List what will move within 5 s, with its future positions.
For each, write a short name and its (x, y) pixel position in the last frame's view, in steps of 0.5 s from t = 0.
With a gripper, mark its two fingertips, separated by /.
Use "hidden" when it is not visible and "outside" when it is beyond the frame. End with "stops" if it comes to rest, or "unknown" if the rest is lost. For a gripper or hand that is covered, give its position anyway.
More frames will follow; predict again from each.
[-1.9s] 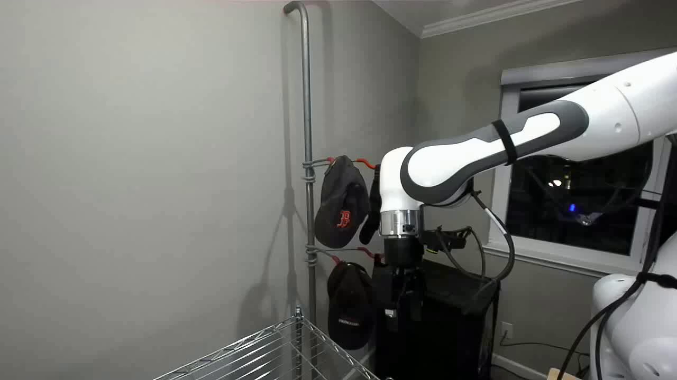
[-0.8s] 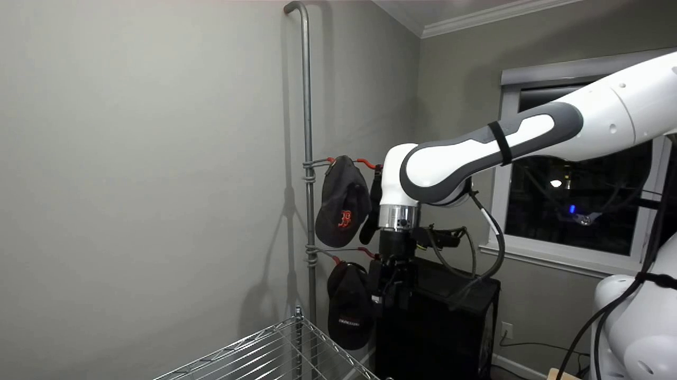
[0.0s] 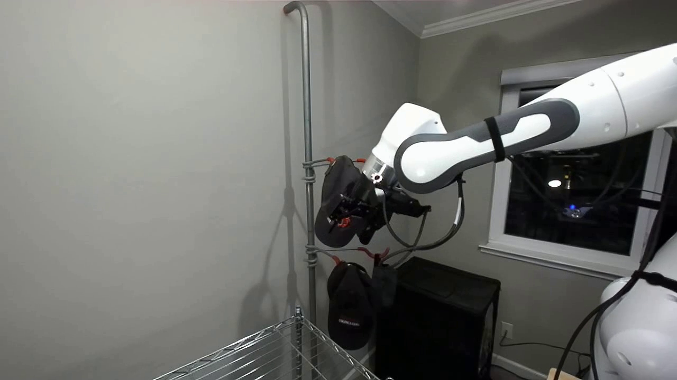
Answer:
navy cap with red B logo: (342, 202) (342, 202) (342, 202) (342, 202) (342, 203) (343, 203) (338, 205) (336, 194) (332, 195) (305, 233) (297, 302)
gripper: (357, 237)/(329, 233) (380, 207)/(350, 205) (385, 178)/(356, 177) (373, 183)/(345, 184) (358, 185)/(340, 187) (346, 187)/(342, 188) (345, 185)/(344, 185) (343, 163)/(342, 163) (346, 152)/(345, 152) (320, 187)/(318, 187) (304, 255)/(303, 256)

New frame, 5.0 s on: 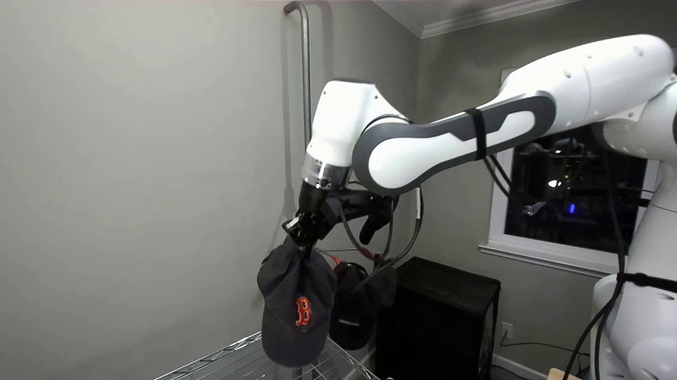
navy cap with red B logo: (297, 302) (312, 344) (307, 353) (300, 360) stops
gripper: (304, 255)/(303, 256) (314, 305)/(313, 306) (314, 309)/(313, 310) (317, 313)/(303, 323) (320, 303)/(294, 322) (320, 295)/(292, 314) (322, 283)/(292, 300) (332, 280)/(299, 292) (353, 278)/(318, 285) (379, 262)/(346, 263) (406, 242)/(375, 238)

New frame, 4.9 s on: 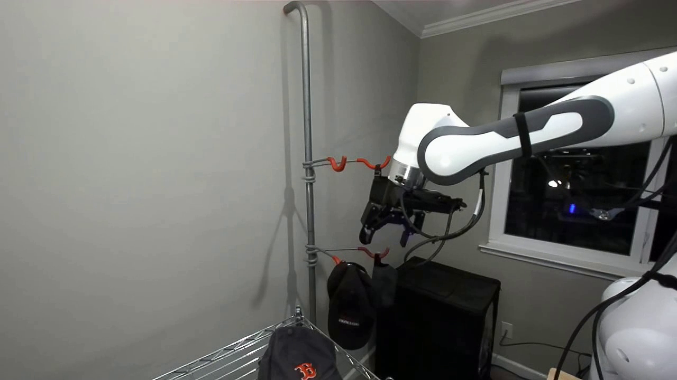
black cap with red logo: (380, 205) (380, 205) (380, 205) (380, 205) (380, 205) (379, 205) (379, 205) (380, 205) (381, 206) (387, 204) (391, 191)
gripper: (400, 246)/(369, 243) (420, 233)/(390, 228) (437, 220)/(409, 214) (430, 214)/(404, 208) (420, 209)/(396, 202) (404, 205)/(382, 199) (396, 203)/(377, 199) (390, 201)/(381, 200) (386, 198)/(386, 198) (392, 186)/(391, 186) (398, 166)/(397, 165)

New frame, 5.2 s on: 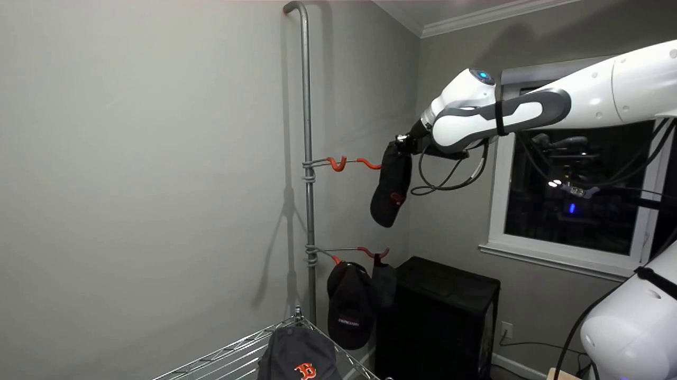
black cap with red logo: (391, 185) (393, 201) (399, 223) (397, 246) (377, 282) (350, 314) (331, 333) (316, 340) (303, 341) (295, 351) (293, 356)
gripper: (399, 158)/(398, 158) (397, 169)/(396, 169) (398, 187)/(397, 187) (394, 209)/(393, 209) (372, 241)/(371, 241) (342, 276)/(341, 276) (322, 296)/(321, 297) (304, 306)/(303, 307) (284, 306)/(283, 307) (289, 301)/(279, 310) (296, 289)/(272, 308)

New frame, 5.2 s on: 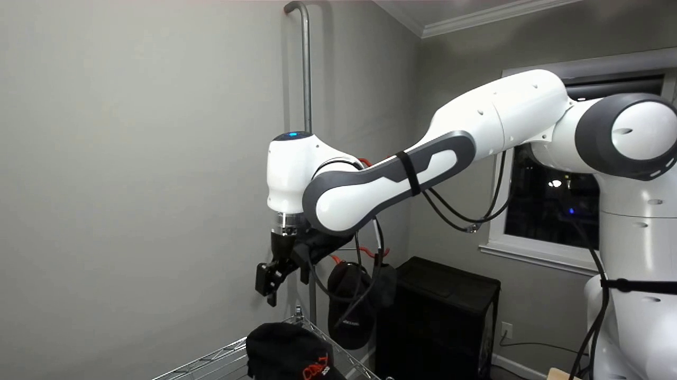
black cap with white lettering: (351, 305) (351, 305) (351, 305) (351, 305) (351, 305) (351, 305) (351, 305) (350, 305) (347, 304) (345, 303) (351, 289)
gripper: (304, 282)/(274, 302) (347, 268)/(318, 279) (381, 257)/(358, 266) (397, 256)/(379, 265) (397, 262)/(383, 270) (384, 269)/(373, 276) (371, 280)/(361, 289) (367, 283)/(357, 292) (362, 288)/(357, 292) (358, 288)/(358, 288) (367, 267)/(366, 267)

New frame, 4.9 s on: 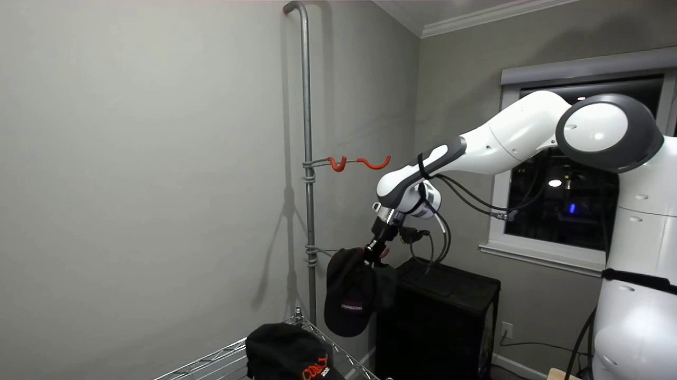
black cap with white lettering: (350, 291) (358, 273) (359, 267) (350, 278) (335, 307) (318, 323) (301, 333) (291, 348) stops
gripper: (365, 271)/(365, 271) (373, 252)/(373, 252) (378, 238)/(378, 238) (368, 247)/(367, 247) (355, 267)/(354, 268) (332, 284)/(332, 285) (311, 294)/(310, 294) (303, 288)/(299, 292) (304, 282)/(290, 297) (317, 268)/(291, 284) (367, 263)/(340, 273)

